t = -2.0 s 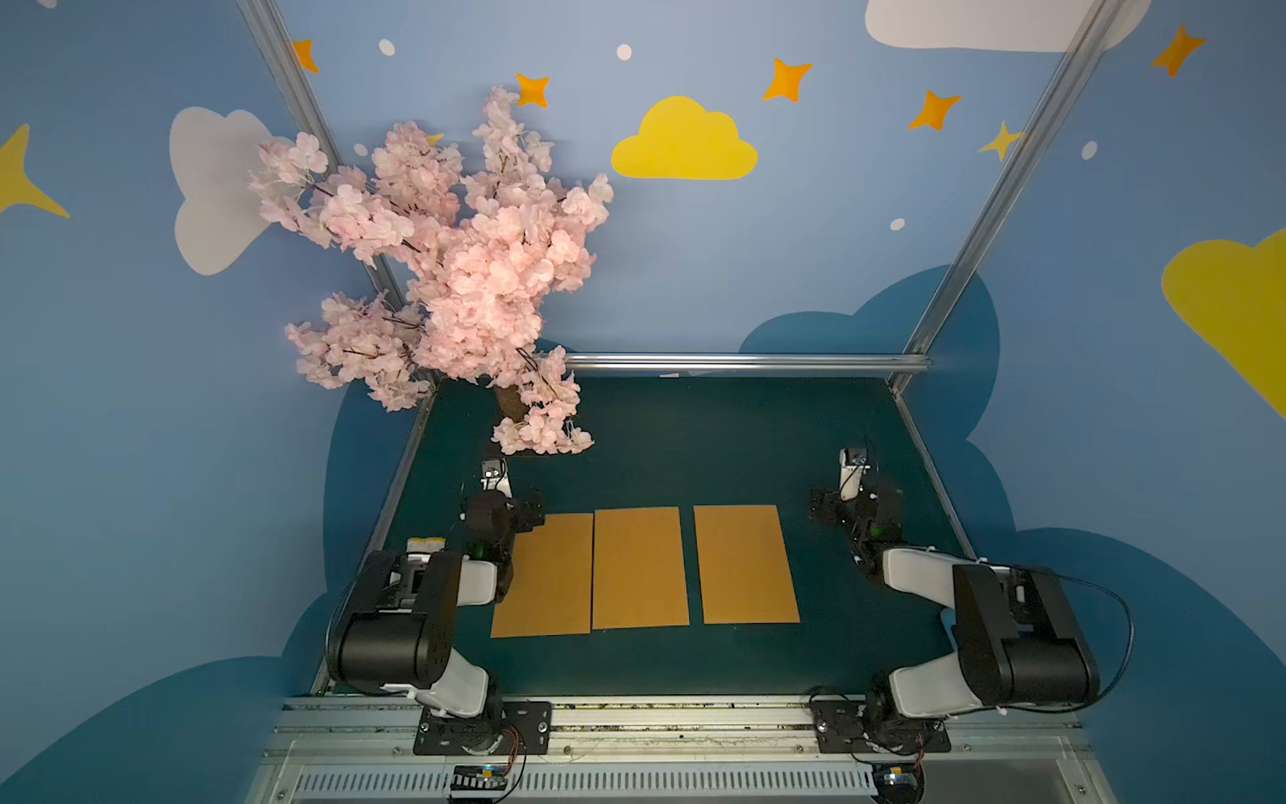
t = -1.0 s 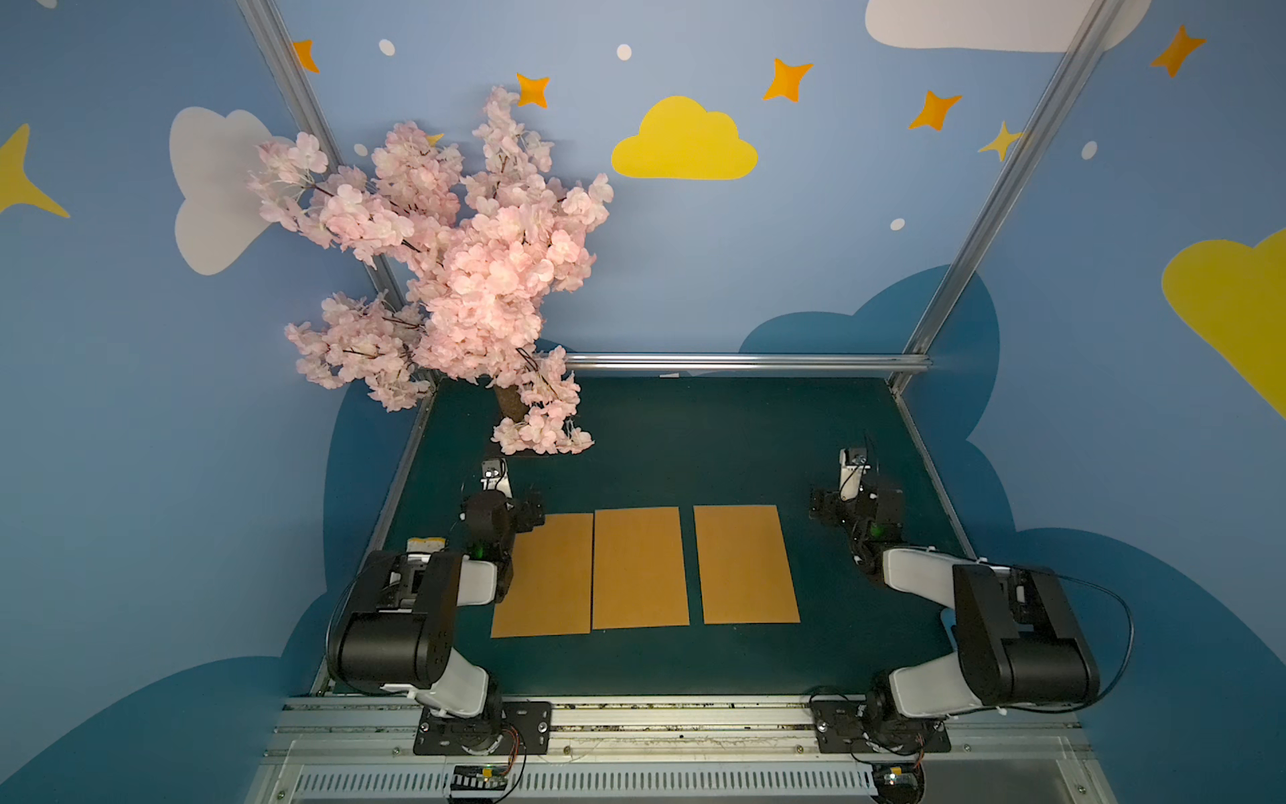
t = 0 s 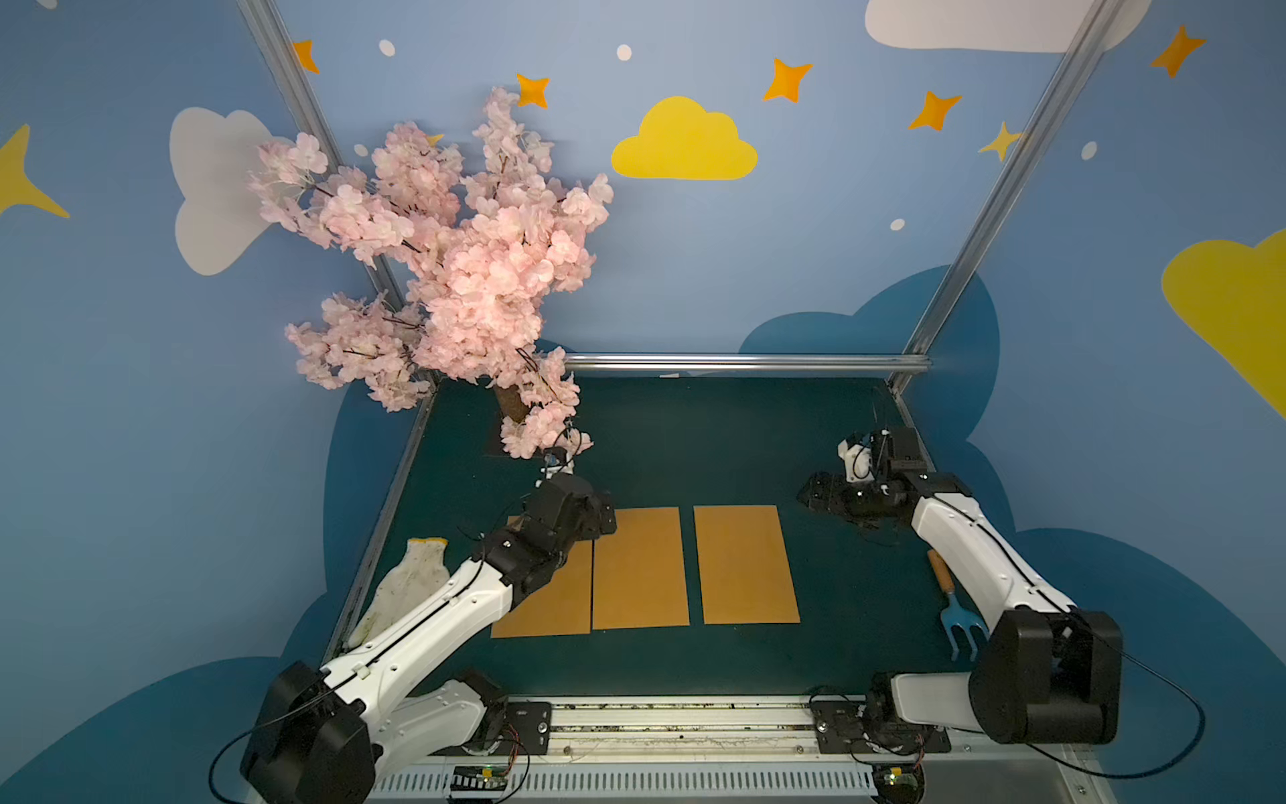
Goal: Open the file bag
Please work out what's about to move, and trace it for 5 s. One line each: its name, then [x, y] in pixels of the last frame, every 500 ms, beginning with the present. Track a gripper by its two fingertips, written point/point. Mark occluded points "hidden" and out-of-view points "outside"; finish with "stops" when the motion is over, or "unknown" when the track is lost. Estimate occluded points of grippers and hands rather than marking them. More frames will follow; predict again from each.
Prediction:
brown paper file bag: [743, 563] [743, 563] [743, 563] [743, 563] [745, 563] [747, 563] [745, 560] [746, 552] [754, 539] [760, 523] [751, 502]
left gripper: [611, 523]/[591, 523] [703, 555]/[689, 557] [718, 553]/[705, 558] [722, 553]/[711, 559] [720, 554]/[710, 558] [721, 552]/[711, 556] [719, 550]/[709, 554] [719, 543]/[709, 549] [717, 528]/[709, 540] [695, 490]/[693, 513] [721, 479]/[714, 490]
right gripper: [798, 492]/[812, 503] [788, 527]/[802, 539] [781, 534]/[795, 546] [774, 537]/[788, 549] [770, 539]/[784, 551] [768, 539]/[780, 549] [767, 536]/[774, 543] [766, 530]/[770, 534] [767, 525]/[770, 529] [768, 515]/[770, 517] [763, 494]/[765, 497]

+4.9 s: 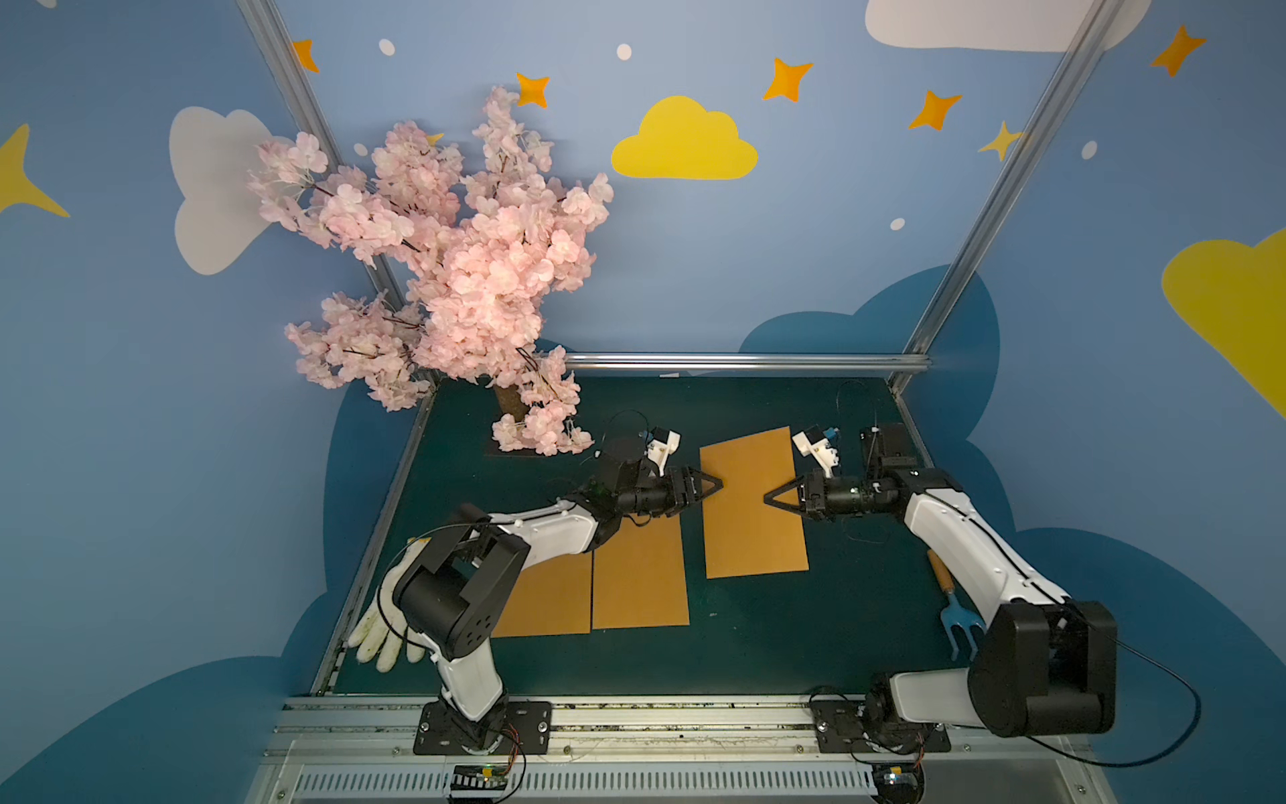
brown paper file bag: [752, 505] [748, 490] [740, 488] [735, 489] [727, 485] [716, 477] [714, 476] [723, 478] [722, 483] stops
left gripper: [723, 482]/[715, 494] [713, 464]/[709, 472] [712, 457]/[709, 462] [708, 458]/[707, 461] [698, 455]/[698, 458] [686, 447]/[686, 451] [685, 443]/[683, 450] [677, 449]/[674, 463] [674, 436]/[670, 457] [713, 428]/[699, 445] [736, 422]/[712, 432]
right gripper: [764, 496]/[766, 500] [762, 482]/[764, 484] [754, 480]/[756, 482] [754, 472]/[756, 476] [756, 477]/[759, 482] [758, 491]/[761, 499] [754, 501]/[757, 504] [758, 498]/[760, 501] [755, 500]/[757, 502] [749, 504]/[751, 507] [746, 508]/[748, 511]

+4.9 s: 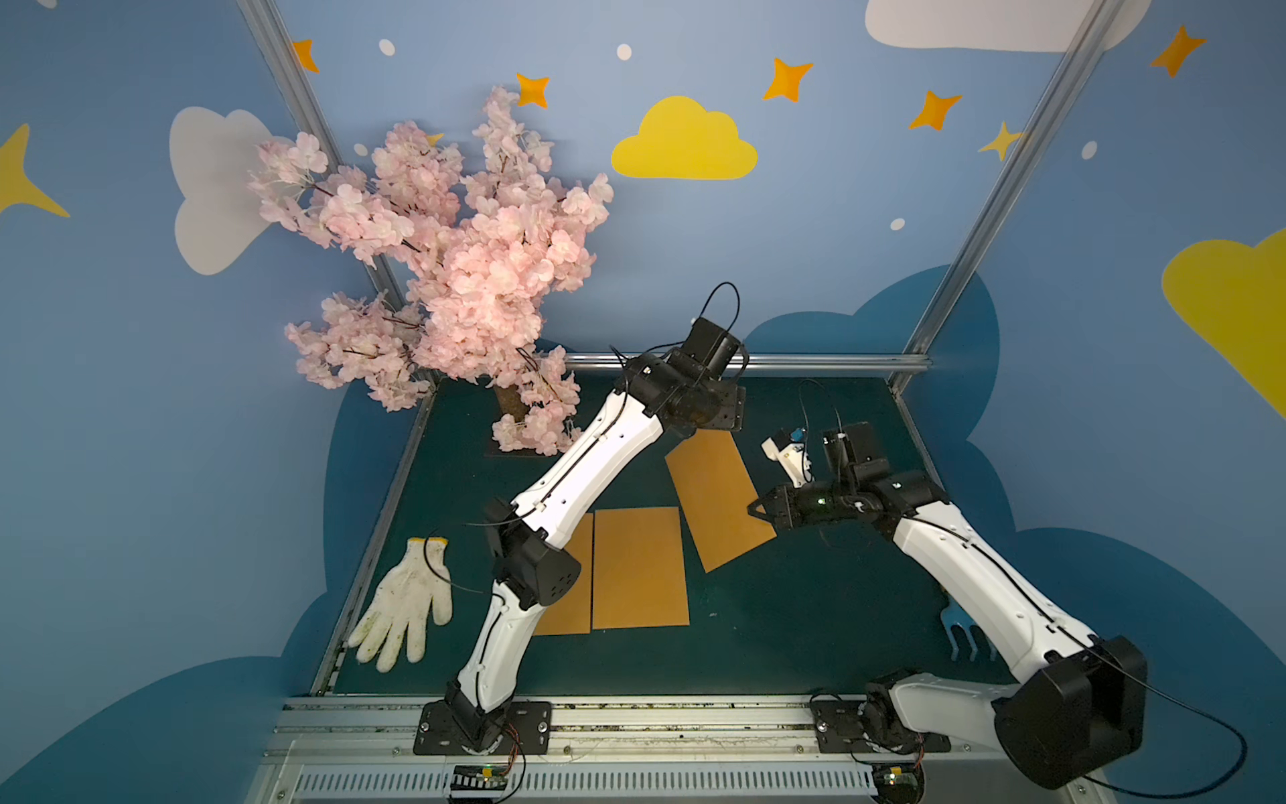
brown paper file bag: [717, 492] [716, 490] [713, 486] [719, 483] [729, 476] [709, 481] [700, 481] [723, 474] [735, 472] [741, 472] [745, 469]
left gripper: [737, 420]/[713, 430] [729, 430]/[705, 437] [723, 435]/[702, 440] [720, 437]/[707, 441] [713, 440]/[709, 442] [708, 440]/[704, 441] [682, 437]/[679, 439] [686, 433]/[686, 437] [693, 431]/[693, 435] [696, 431]/[696, 434] [702, 425]/[702, 428]
right gripper: [748, 509]/[749, 511] [742, 507]/[744, 511] [733, 505]/[735, 508] [728, 505]/[730, 507] [723, 500]/[731, 507] [732, 507]/[741, 518] [762, 476]/[768, 488] [760, 459]/[766, 471] [762, 446]/[768, 456] [765, 441]/[768, 447] [768, 440]/[770, 443]

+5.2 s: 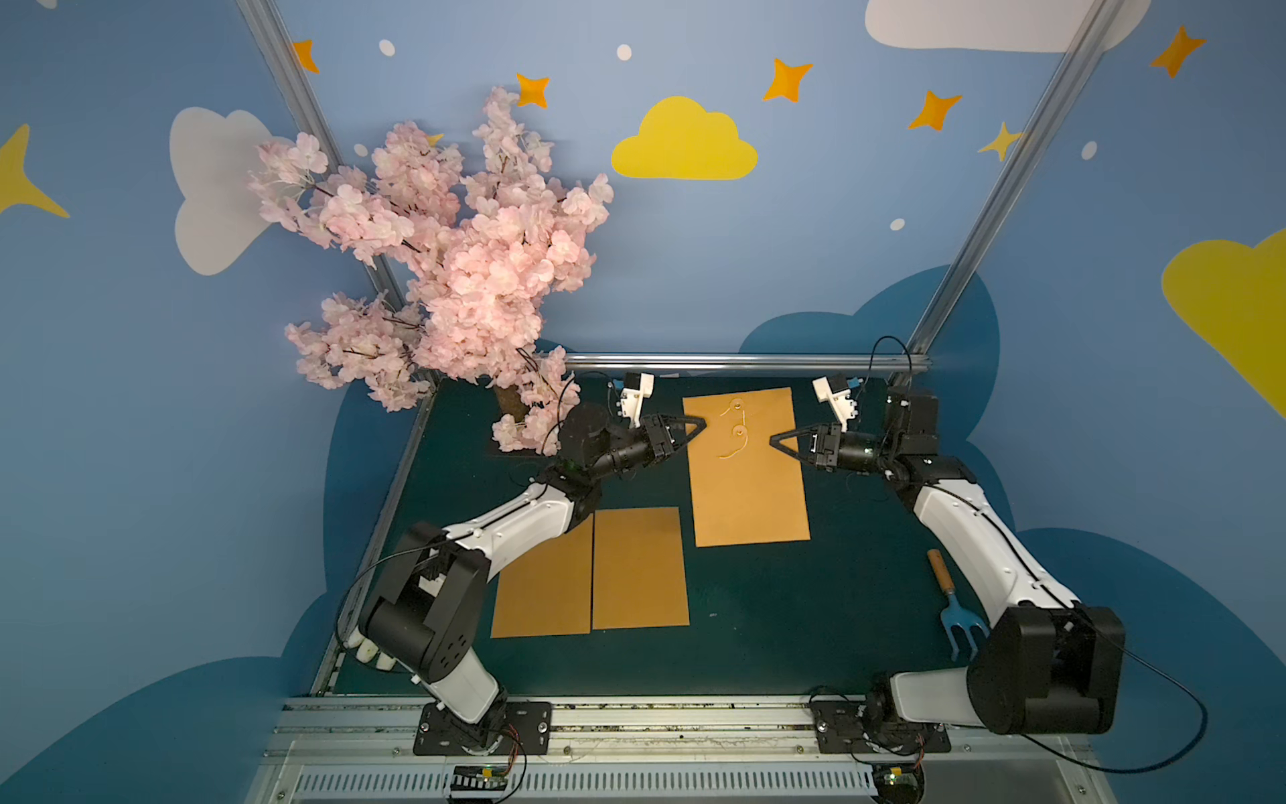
brown paper file bag: [745, 466] [734, 464] [724, 461] [725, 468] [727, 474] [726, 472] [725, 470] [724, 475] [723, 482] [723, 489] [721, 479]
left gripper: [705, 420]/[705, 424] [701, 418]/[701, 422] [696, 416]/[696, 420] [700, 427]/[700, 431] [705, 434]/[705, 438] [705, 432]/[705, 436] [705, 430]/[705, 434] [704, 436]/[704, 439] [703, 443]/[703, 445] [702, 450]/[702, 453] [697, 440]/[697, 444]
right gripper: [770, 438]/[772, 442] [775, 442]/[777, 449] [781, 445]/[783, 455] [748, 456]/[751, 463] [728, 453]/[732, 461] [722, 457]/[725, 463] [715, 462]/[717, 466] [727, 469]/[729, 473] [734, 463]/[736, 467] [737, 441]/[739, 444] [728, 443]/[730, 445]

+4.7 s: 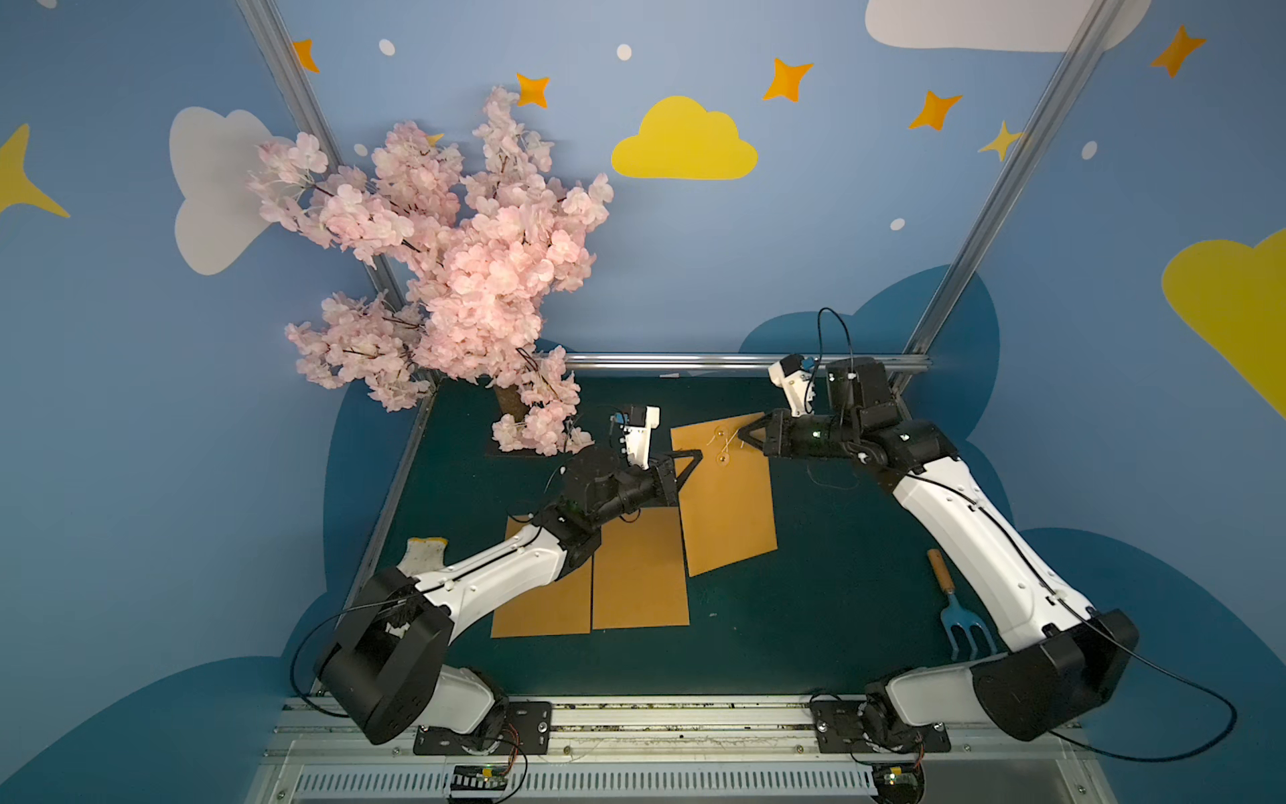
brown paper file bag: [723, 492] [719, 470] [714, 453] [708, 455] [713, 475] [723, 494] [727, 491] [723, 463] [708, 442] [704, 444] [704, 458]
left gripper: [701, 452]/[701, 456] [694, 431]/[694, 435] [687, 414]/[687, 418] [682, 416]/[682, 419] [688, 435]/[688, 438] [699, 451]/[699, 455] [704, 447]/[704, 451] [696, 423]/[696, 427] [680, 405]/[680, 409] [674, 407]/[674, 411] [673, 419]/[673, 423]
right gripper: [737, 432]/[739, 434] [722, 451]/[724, 453] [717, 466]/[720, 468] [747, 457]/[749, 459] [761, 431]/[763, 433] [745, 414]/[747, 416] [714, 421]/[716, 423] [700, 456]/[702, 458] [709, 476]/[711, 478] [740, 465]/[742, 467] [770, 444]/[772, 446]

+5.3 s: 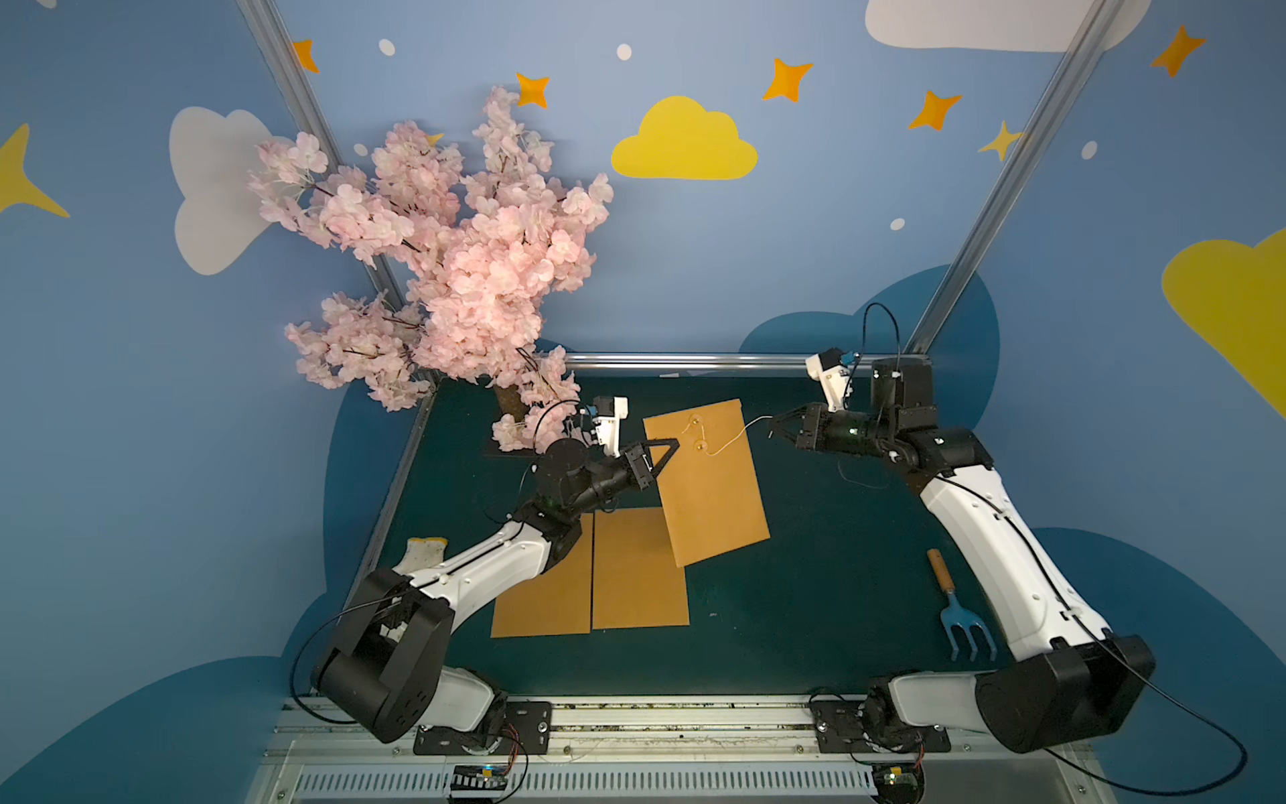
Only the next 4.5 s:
brown paper file bag: [707, 482] [719, 498] [725, 503] [733, 484] [721, 444] [705, 428] [705, 416] [699, 442] [707, 478] [717, 500]
left gripper: [677, 440]/[677, 444] [693, 454]/[693, 458] [699, 458]/[699, 462] [707, 440]/[707, 444] [689, 406]/[689, 410] [675, 392]/[675, 396] [667, 384]/[667, 388] [663, 408]/[663, 412] [675, 438]/[675, 442] [687, 458]/[687, 462]
right gripper: [770, 420]/[772, 422] [762, 400]/[764, 402] [745, 398]/[748, 400] [701, 420]/[703, 422] [705, 460]/[707, 462] [709, 484]/[711, 486] [742, 476]/[743, 478] [792, 438]/[794, 440] [788, 394]/[790, 396] [776, 366]/[778, 368]

